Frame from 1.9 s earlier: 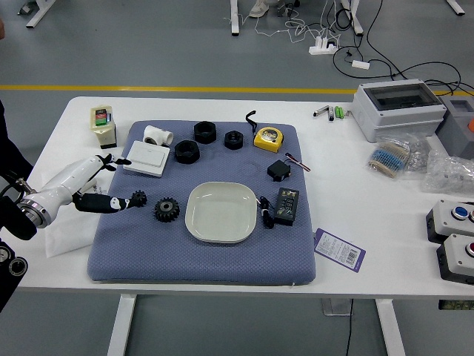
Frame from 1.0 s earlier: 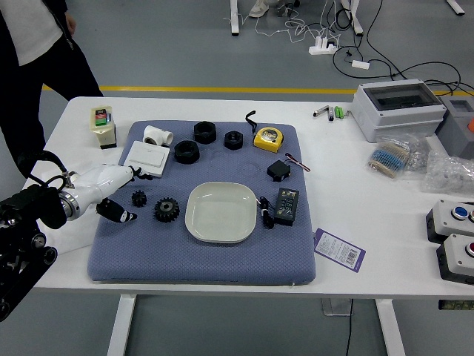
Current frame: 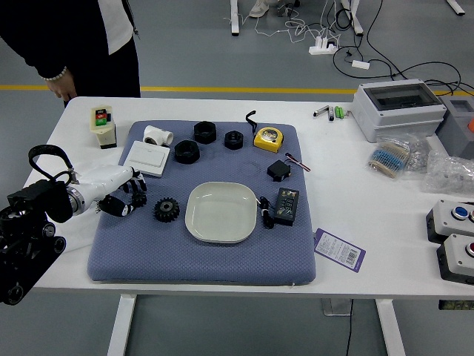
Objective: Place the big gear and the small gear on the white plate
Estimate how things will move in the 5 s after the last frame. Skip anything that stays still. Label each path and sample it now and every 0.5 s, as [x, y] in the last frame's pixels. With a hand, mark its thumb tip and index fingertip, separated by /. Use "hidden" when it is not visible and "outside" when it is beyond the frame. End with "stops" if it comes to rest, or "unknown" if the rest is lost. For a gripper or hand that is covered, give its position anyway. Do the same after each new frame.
small black gear: [139, 199] [141, 197] [145, 189] [173, 179] [209, 195] [217, 213] stops
white and black robot hand: [133, 207]/[145, 190] [135, 205]/[147, 191] [138, 196]/[151, 181] [167, 187]/[178, 171] [203, 203]/[216, 187] [212, 221]/[226, 198] [216, 225]/[227, 186] [193, 213]/[205, 171] [159, 217]/[180, 182] [166, 229]/[184, 197] [164, 225]/[181, 197]

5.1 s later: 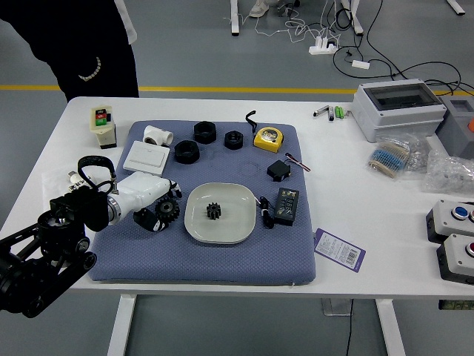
big black gear: [167, 210] [167, 205] [169, 191] [199, 189] [229, 210] [228, 214] [230, 226] stops
white and black robot hand: [164, 225]/[180, 197] [162, 221]/[178, 195] [166, 207]/[180, 182] [193, 206]/[211, 180] [224, 226]/[242, 201] [224, 231]/[241, 205] [223, 234]/[244, 203] [224, 226]/[242, 188] [209, 179]/[209, 142] [167, 145]/[158, 126] [133, 141]/[128, 123]

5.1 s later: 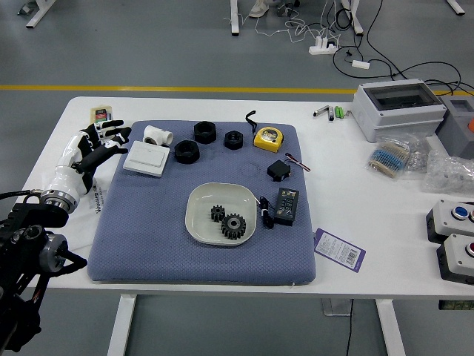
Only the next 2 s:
white and black robot hand: [127, 141]/[123, 122] [123, 141]/[118, 125] [119, 142]/[114, 127] [117, 145]/[113, 129] [117, 147]/[113, 132]

